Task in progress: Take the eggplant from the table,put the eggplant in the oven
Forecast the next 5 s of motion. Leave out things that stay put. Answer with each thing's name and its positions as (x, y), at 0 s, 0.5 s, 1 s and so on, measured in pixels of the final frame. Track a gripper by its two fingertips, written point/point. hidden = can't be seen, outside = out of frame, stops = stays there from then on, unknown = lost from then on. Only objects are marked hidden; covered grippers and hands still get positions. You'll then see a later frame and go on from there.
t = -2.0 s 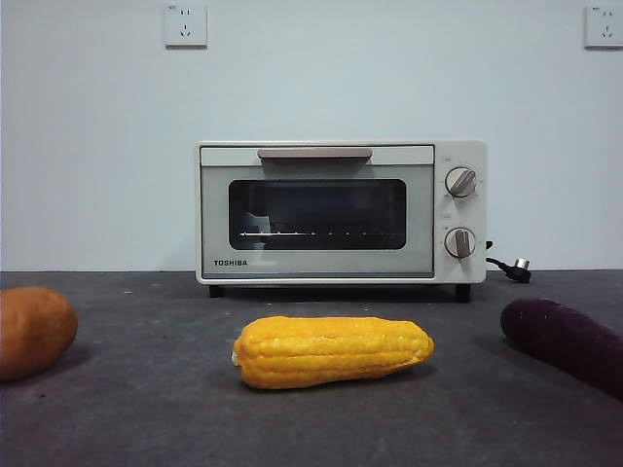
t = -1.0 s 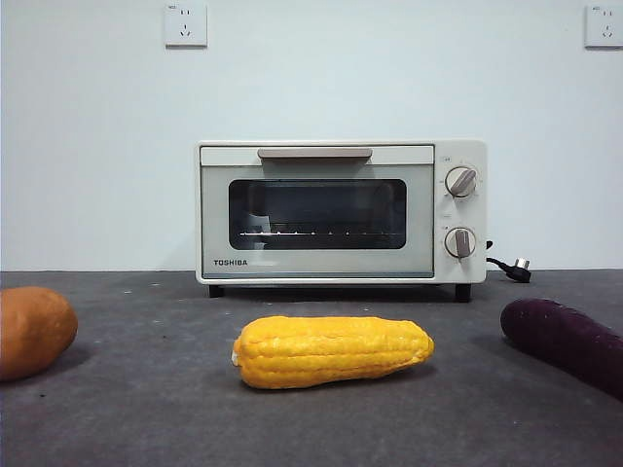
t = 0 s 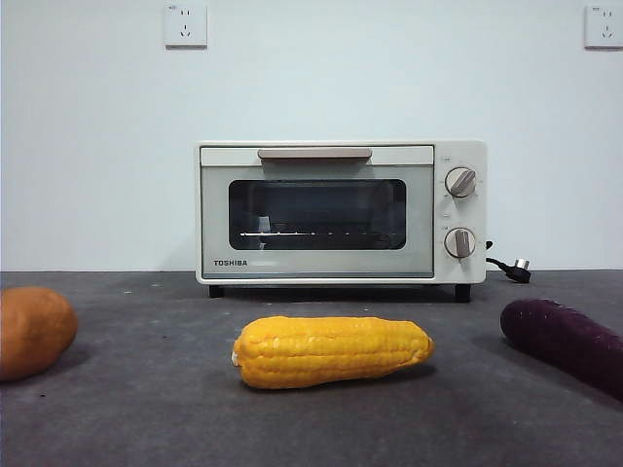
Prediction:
left gripper: outside outside outside outside outside outside outside (282, 121)/(286, 117) (281, 119)/(284, 115) (281, 117)/(285, 113) (286, 145)/(290, 141)

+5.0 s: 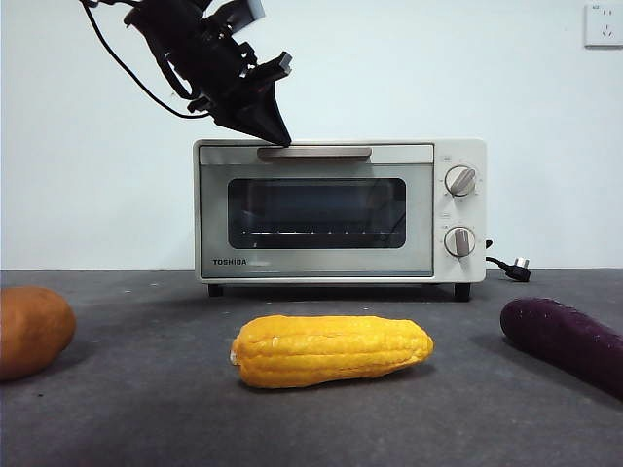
oven door with glass window: (317, 211) (317, 211) (317, 212) (317, 219) (316, 244) (316, 281) (316, 286) stops
left gripper: (286, 146)/(290, 142) (290, 147)/(294, 144) (312, 153)/(316, 149) (331, 178)/(335, 173) (321, 207)/(326, 202) (295, 159)/(300, 154) outside outside outside outside outside
right gripper: outside outside outside outside outside outside outside outside outside (549, 213)/(621, 206) (582, 330)/(621, 317)

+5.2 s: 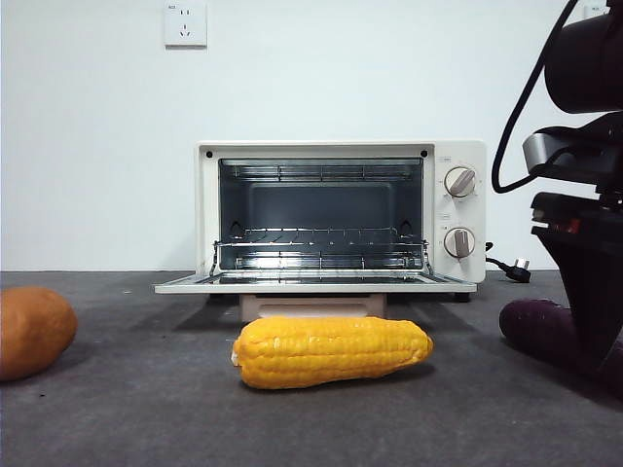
purple eggplant: (576, 347) (567, 342) (506, 161) (363, 173) (349, 182) (360, 201) (359, 221) stops
right gripper: (594, 374)/(621, 358) (608, 367)/(621, 358) (536, 163)/(567, 166) (374, 169)/(397, 182) (345, 181)/(359, 197) (350, 198)/(362, 213) (356, 198)/(375, 211) (360, 157)/(385, 175) (386, 41)/(421, 63) outside outside

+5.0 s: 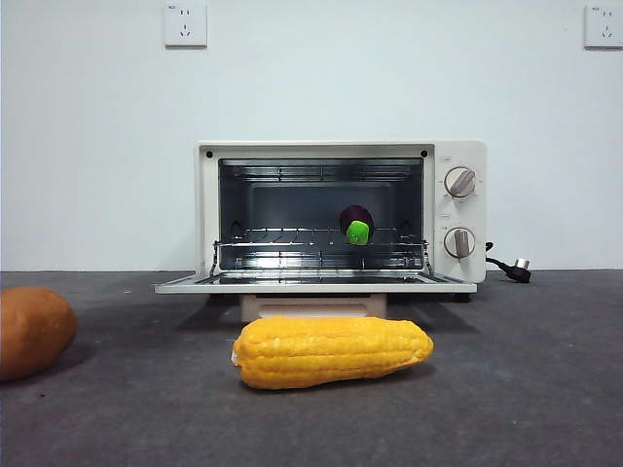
purple eggplant: (357, 224) (357, 224) (357, 224) (357, 224) (357, 223) (357, 219) (355, 212) (353, 209) (351, 215) stops
oven door with glass window: (316, 286) (316, 286) (316, 286) (316, 286) (316, 284) (317, 272) (317, 241) (317, 218) (317, 212) stops
left gripper: outside (107, 130)/(112, 124) (122, 255)/(127, 250) (146, 299)/(151, 293) (166, 315)/(171, 309) (185, 304)/(189, 298) (198, 252)/(201, 246) (204, 213)/(207, 207) (210, 196)/(213, 190) (212, 177)/(215, 172) outside

